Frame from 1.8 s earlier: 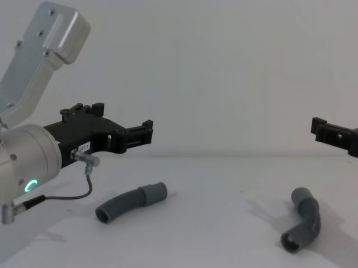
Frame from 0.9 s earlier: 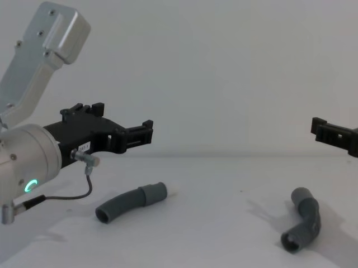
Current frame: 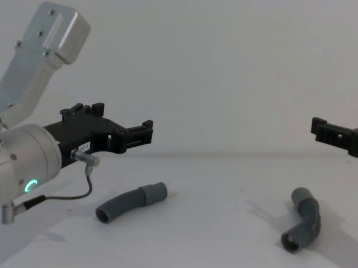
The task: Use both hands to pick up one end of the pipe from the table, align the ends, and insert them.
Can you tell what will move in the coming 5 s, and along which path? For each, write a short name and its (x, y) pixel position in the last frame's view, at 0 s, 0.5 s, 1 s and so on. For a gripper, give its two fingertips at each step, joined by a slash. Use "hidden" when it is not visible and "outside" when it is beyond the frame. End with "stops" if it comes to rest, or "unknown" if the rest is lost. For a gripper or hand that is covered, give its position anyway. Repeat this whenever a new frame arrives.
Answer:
left gripper: (149, 131)/(100, 113) (149, 131)/(100, 113) (149, 131)/(100, 113) (149, 131)/(100, 113) (152, 139)/(105, 119) (152, 163)/(110, 136) (150, 180)/(113, 151) (151, 189)/(116, 162) (151, 198)/(119, 173) (159, 200)/(127, 177) (168, 202)/(135, 181)

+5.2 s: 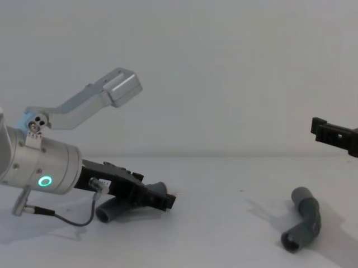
left gripper: (171, 203)/(139, 182) (170, 200)/(147, 186) (167, 197)/(153, 188) stops
right gripper: (315, 127)/(357, 118) (315, 127)/(357, 118) (315, 127)/(357, 118) (313, 130)/(357, 121) (295, 156)/(345, 145) (279, 182)/(325, 169) (278, 193)/(324, 180) (279, 200)/(326, 187) (275, 209)/(322, 196) (276, 215)/(317, 201) (284, 215)/(314, 205)

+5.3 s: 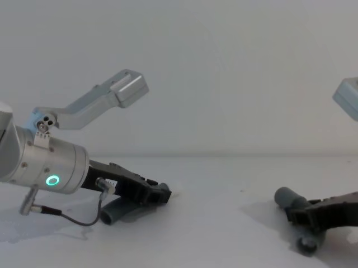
gray hose with white connector: (138, 201) (138, 201) (144, 190) (152, 175) (160, 160) (168, 147) (173, 143) (178, 142) (183, 144) (189, 146) (192, 147)
gray hose with socket end: (305, 219) (307, 218) (308, 215) (315, 199) (322, 183) (329, 170) (336, 170) (335, 170) (329, 168) (322, 167) (320, 168)
left gripper: (167, 197)/(153, 188) (167, 197)/(153, 188) (172, 188)/(158, 179) (181, 174)/(169, 163) (189, 160)/(180, 148) (197, 149)/(190, 134) (202, 146)/(199, 129) (208, 146)/(206, 128) (213, 148)/(212, 130) (219, 151)/(218, 132) (222, 152)/(221, 133)
right gripper: (289, 216)/(312, 207) (298, 214)/(314, 208) (299, 210)/(316, 203) (305, 198)/(318, 187) (311, 185)/(320, 171) (318, 175)/(324, 158) (327, 177)/(330, 158) (326, 177)/(329, 158) (319, 176)/(322, 157) (312, 174)/(315, 155) (309, 174)/(312, 156)

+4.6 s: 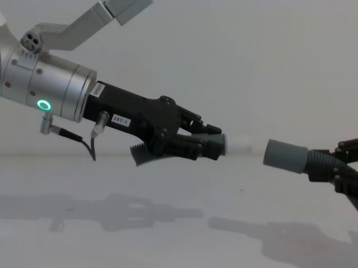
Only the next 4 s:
gray hose with white connector: (190, 146) (193, 147) (197, 148) (204, 149) (207, 149) (209, 150) stops
left gripper: (220, 151)/(219, 133) (222, 152)/(221, 133) (226, 153)/(225, 134) (233, 155)/(232, 136) (237, 155)/(236, 136) (240, 155)/(239, 136) (243, 155)/(242, 136) stops
right gripper: (310, 174)/(313, 155) (309, 174)/(312, 156) (309, 171)/(312, 153) (311, 168)/(314, 151) stops

